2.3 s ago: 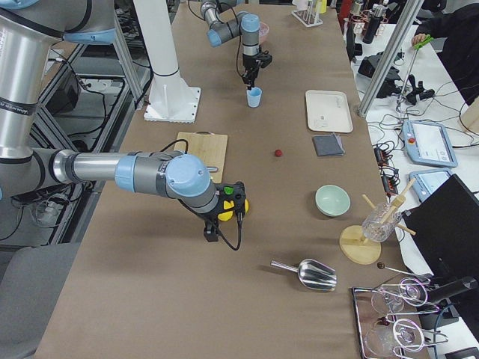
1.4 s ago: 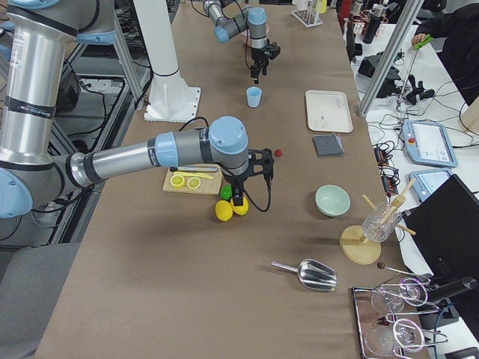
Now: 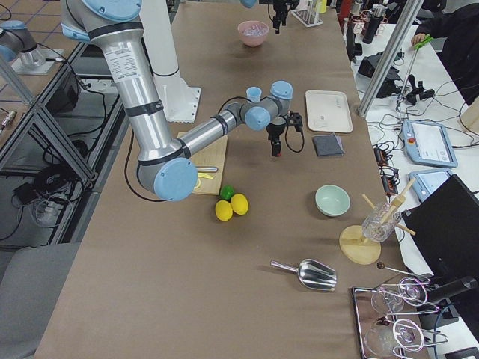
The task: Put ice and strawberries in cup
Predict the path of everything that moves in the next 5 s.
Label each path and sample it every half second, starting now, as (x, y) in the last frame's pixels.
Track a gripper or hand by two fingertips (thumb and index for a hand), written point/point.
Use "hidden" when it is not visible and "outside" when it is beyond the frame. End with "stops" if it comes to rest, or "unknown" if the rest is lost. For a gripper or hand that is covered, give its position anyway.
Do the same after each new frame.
red strawberry: (278, 153) (278, 153) (278, 153) (278, 153) (274, 137) (268, 116) (260, 98) (246, 90) (248, 91) (252, 92) (254, 94)
robot's left gripper: (283, 29)/(277, 36) (282, 25)/(277, 32) (282, 23)/(277, 31) (281, 22)/(276, 30) (281, 22)/(275, 30) (283, 18)/(278, 25) (288, 10)/(282, 17) stops
robot's right gripper: (270, 142)/(274, 157) (274, 145)/(277, 159) (277, 145)/(280, 157) (277, 148)/(280, 159) (278, 151)/(279, 156) (279, 123)/(280, 128) (258, 94)/(258, 99) (246, 87)/(245, 92) (250, 84)/(250, 88) (254, 88)/(253, 93) (257, 83)/(257, 94)

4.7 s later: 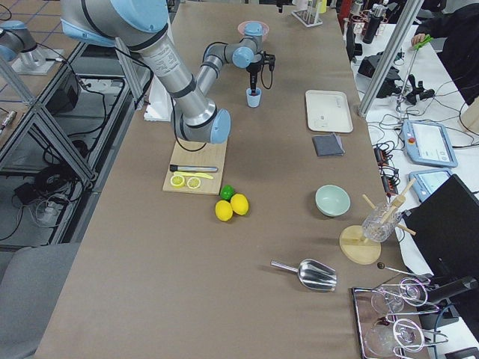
human hand: (421, 40)/(412, 45) (421, 40)/(412, 45) (421, 40)/(412, 45) (421, 40)/(412, 45) (423, 40)/(415, 45) (426, 40)/(418, 45) (429, 39)/(421, 45) (430, 42)/(422, 47) (431, 45)/(423, 51) (430, 47)/(423, 53) (427, 47)/(423, 54)
robot's left gripper: (286, 8)/(280, 15) (287, 4)/(282, 12) outside outside outside outside outside stops
robot's right gripper: (254, 88)/(253, 94) (262, 84)/(261, 97) (286, 113)/(291, 128) (283, 175)/(293, 197) (259, 215)/(266, 241) (242, 227)/(248, 255) (239, 231)/(245, 259) (233, 236)/(237, 264) (231, 241)/(235, 269) stops

